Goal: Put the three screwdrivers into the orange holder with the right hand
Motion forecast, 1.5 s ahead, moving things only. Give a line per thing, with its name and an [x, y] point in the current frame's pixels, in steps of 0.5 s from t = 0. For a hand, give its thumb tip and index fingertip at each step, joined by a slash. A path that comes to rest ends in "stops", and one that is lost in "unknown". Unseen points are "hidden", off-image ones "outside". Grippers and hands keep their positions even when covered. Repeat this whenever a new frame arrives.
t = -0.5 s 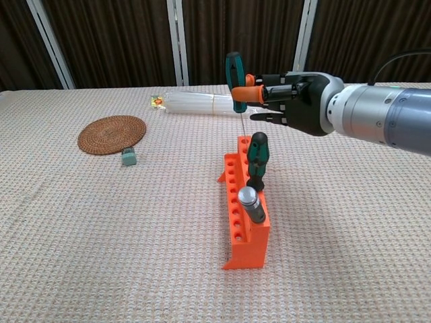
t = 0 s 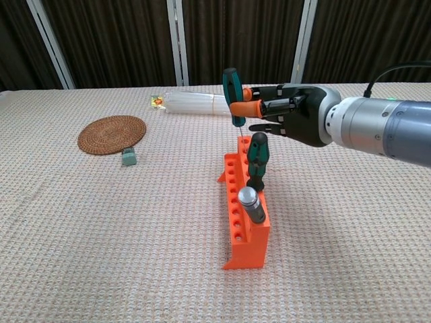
teal and black slim screwdriver: [235, 104] [234, 114] [228, 126] [223, 135]
right robot hand: [231, 109]/[242, 94] [231, 112]/[241, 97] [249, 98]/[248, 76] [263, 86]/[253, 60]

